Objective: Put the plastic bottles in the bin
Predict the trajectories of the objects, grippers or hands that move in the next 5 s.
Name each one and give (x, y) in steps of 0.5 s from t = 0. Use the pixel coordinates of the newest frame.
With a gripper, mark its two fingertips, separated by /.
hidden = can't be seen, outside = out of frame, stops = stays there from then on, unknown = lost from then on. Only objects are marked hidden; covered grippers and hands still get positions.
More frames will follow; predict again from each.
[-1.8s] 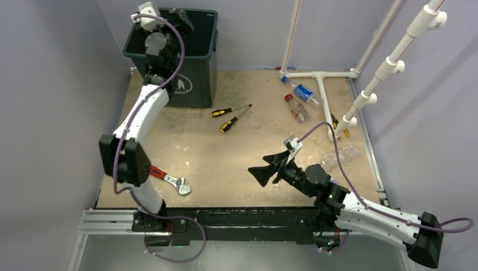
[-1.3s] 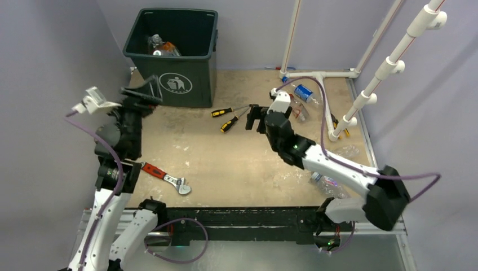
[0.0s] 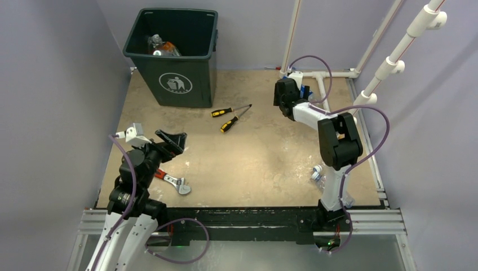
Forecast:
red-capped bottle: hidden hidden hidden hidden (252, 127) (250, 142) (244, 148) (240, 149) (236, 151) (235, 150) (231, 130)
robot's left gripper: (168, 141)/(185, 133) (168, 141)/(185, 134) (168, 142)/(185, 135) (169, 143)/(185, 135) (183, 127)/(197, 126) (209, 112)/(213, 123) (232, 126)/(232, 143) (234, 124)/(233, 140) (234, 127)/(233, 137) (234, 129)/(232, 137) (231, 125)/(232, 132)
robot's right gripper: (283, 99)/(302, 101) (290, 106)/(309, 108) (285, 112)/(301, 115) (285, 119)/(296, 121) (248, 130)/(258, 121) (245, 159)/(249, 147) (238, 165)/(239, 151) (235, 165)/(236, 152) (231, 167)/(233, 154) (231, 167)/(231, 154) (230, 169)/(231, 149)

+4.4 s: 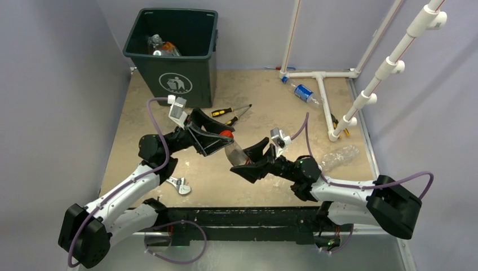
red-capped bottle: (235, 150) (232, 138) (217, 79) (188, 34) (184, 38) (185, 52) stops
blue-capped Pepsi bottle: (302, 91) (302, 91) (302, 91) (302, 91) (302, 91) (302, 91) hidden hidden hidden (294, 96) (287, 105)
robot's left gripper: (234, 128)/(232, 138) (232, 128)/(232, 135) (186, 39)/(197, 43) (157, 3)/outside (144, 22)/(166, 8) (136, 81)/(154, 69) (162, 132)/(178, 122) (169, 140)/(185, 131) (171, 143)/(188, 134) stops
robot's right gripper: (231, 167)/(232, 154) (229, 170)/(231, 150) (254, 164)/(261, 141) (248, 163)/(261, 150) (251, 162)/(266, 152) (242, 118)/(264, 117) (270, 90)/(290, 97) (295, 83)/(313, 88) (299, 75)/(317, 81) (302, 85)/(319, 90) (298, 94)/(315, 98)

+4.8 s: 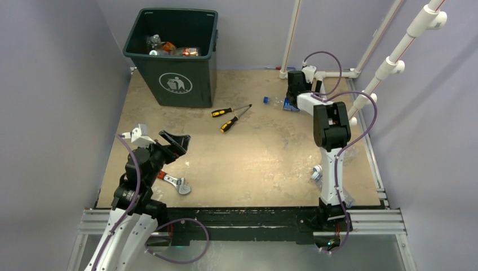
blue-capped Pepsi bottle: (288, 104) (287, 107) (287, 110) (279, 129) (270, 136) (271, 136) (270, 135) (265, 136) (258, 144) (256, 151) (254, 151)
robot's left gripper: (173, 144)/(188, 136) (175, 143)/(190, 135) (199, 156)/(211, 150) (227, 163)/(242, 160) (233, 158)/(247, 155) (226, 153)/(239, 151) (220, 154)/(234, 153) (204, 131)/(220, 131) (210, 111)/(225, 129) (238, 116)/(248, 138) (250, 119)/(254, 131)
robot's right gripper: (300, 91)/(317, 95) (293, 93)/(311, 98) (284, 93)/(302, 99) (282, 114)/(300, 121) (271, 117)/(290, 123) (263, 137)/(283, 137) (264, 146)/(279, 145) (252, 145)/(262, 142) (251, 165)/(254, 152) (250, 171)/(251, 157) (248, 171)/(249, 157)

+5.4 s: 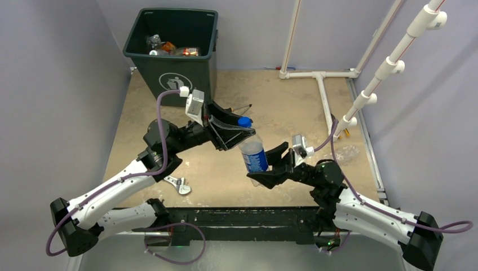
blue-capped Pepsi bottle: (253, 152) (244, 136) (196, 50) (169, 26) (181, 36) (193, 47) (196, 49) stops
clear unlabelled bottle with white cap: (338, 157) (338, 157) (338, 157) (338, 157) (338, 157) (338, 157) (338, 157) (338, 157) (338, 157) (335, 155) (331, 151)
robot's left gripper: (252, 120)/(254, 129) (236, 102)/(241, 109) (172, 28)/(185, 29) outside (137, 8)/outside (127, 19)/(144, 2) (161, 99)/(174, 91) (200, 136)/(213, 131) (207, 140)/(219, 136) stops
robot's right gripper: (247, 172)/(248, 158) (244, 172)/(249, 150) (254, 166)/(262, 149) (250, 167)/(260, 153) (251, 166)/(262, 153) (250, 146)/(266, 138) (267, 139)/(289, 145) (297, 144)/(316, 156) (324, 150)/(336, 167) (324, 148)/(335, 162) (322, 150)/(330, 160)

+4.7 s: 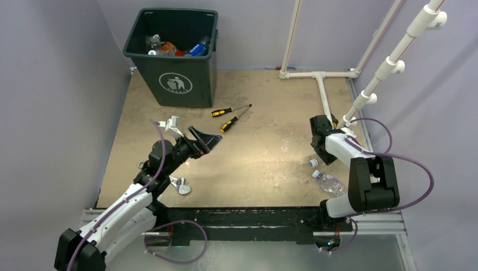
clear unlabelled bottle with white cap: (332, 153) (329, 150) (296, 144) (246, 155) (231, 153) (225, 152) (220, 154) (216, 154) (211, 149) (203, 125) (185, 64)
robot's left gripper: (209, 141)/(220, 136) (209, 142)/(221, 137) (209, 139)/(220, 133) (210, 122)/(222, 125) (215, 128)/(221, 147) (222, 130)/(224, 147) (225, 130)/(225, 146) (225, 138)/(223, 156) (221, 138)/(220, 149) (211, 114)/(215, 123) (180, 44)/(195, 44)
robot's right gripper: (321, 149)/(331, 160) (322, 148)/(330, 158) (292, 147)/(301, 154) (236, 174)/(243, 167) (232, 169)/(236, 156) (228, 173)/(230, 159) (226, 177)/(226, 163) (221, 177)/(220, 163) (216, 173)/(215, 158) (227, 170)/(228, 145) (251, 161)/(258, 135)

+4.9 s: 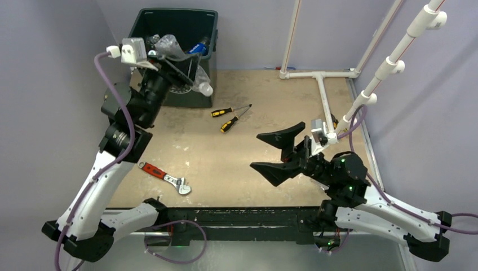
clear unlabelled bottle with white cap: (184, 64) (186, 58) (188, 51) (189, 44) stops
robot's left gripper: (184, 52)/(198, 53) (146, 9)/(156, 1) (154, 14)/outside (135, 38)/(148, 19) (164, 126)/(181, 115) (179, 149)/(195, 140) (183, 151)/(198, 143) (184, 153)/(199, 145) (187, 152)/(202, 145) (237, 167)/(254, 170) (279, 168)/(290, 169)
robot's right gripper: (250, 162)/(256, 135) (245, 163)/(257, 144) (255, 158)/(268, 140) (258, 143)/(278, 140) (276, 127)/(297, 134) (295, 141)/(311, 155) (300, 145)/(315, 161) (310, 148)/(323, 167) (312, 153)/(324, 172) (311, 147)/(323, 166) (312, 137)/(323, 155)

